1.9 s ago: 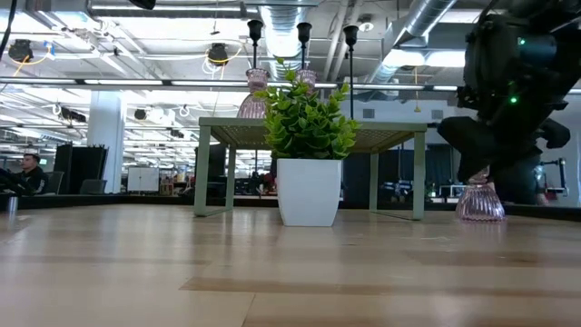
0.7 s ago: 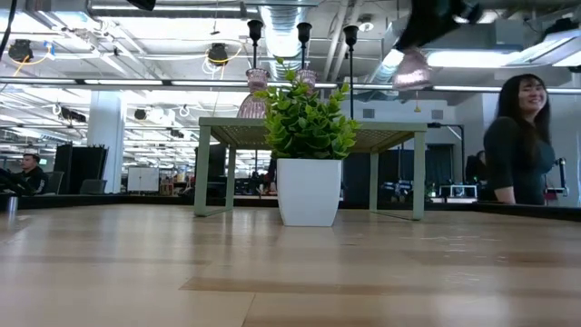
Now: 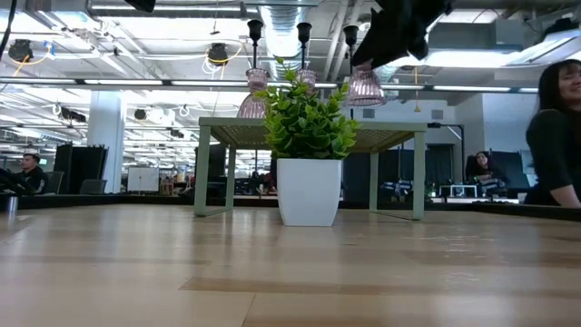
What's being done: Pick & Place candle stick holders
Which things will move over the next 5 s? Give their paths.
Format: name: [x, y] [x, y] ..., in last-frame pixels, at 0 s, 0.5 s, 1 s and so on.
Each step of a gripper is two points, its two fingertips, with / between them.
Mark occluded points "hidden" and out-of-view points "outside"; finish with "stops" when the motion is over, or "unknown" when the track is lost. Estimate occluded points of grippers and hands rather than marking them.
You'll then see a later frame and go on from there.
pink ribbed glass candle holder: [364, 82] [360, 99] stops
robot's left gripper: outside outside outside outside outside outside outside outside [110, 6]/[109, 6] outside outside
robot's right gripper: [356, 64]/[361, 68] [352, 82]/[356, 87] [352, 85]/[357, 91] [343, 99]/[348, 104] [350, 98]/[354, 103] [352, 99]/[365, 113] [392, 61]/[398, 76] [413, 59]/[412, 60] [437, 20]/[437, 20] [483, 6]/[483, 6] [481, 30]/[481, 30]

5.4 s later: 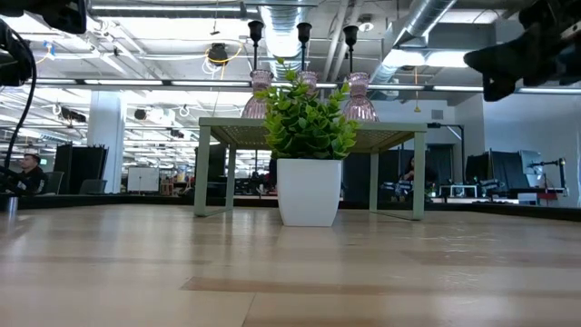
robot's left gripper: outside outside outside outside outside outside [177, 26]/[176, 25] [166, 24]/[165, 23] [151, 8]/[151, 8] [151, 5]/[151, 5] [157, 26]/[156, 26]
robot's right gripper: [465, 59]/[465, 59] [460, 75]/[460, 75] [471, 74]/[471, 74] [455, 81]/[455, 81] stops

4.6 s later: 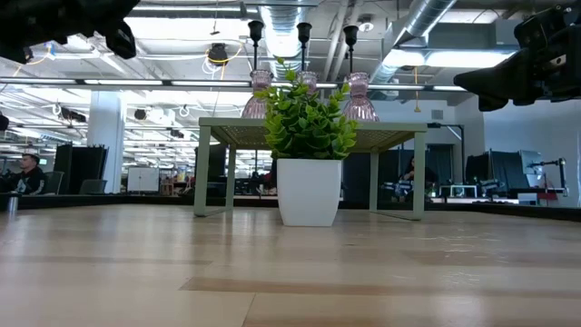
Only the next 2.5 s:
robot's left gripper: outside [159, 40]/[159, 40] [161, 53]/[160, 53] [168, 76]/[168, 76] [172, 110]/[172, 110] [171, 129]/[170, 129]

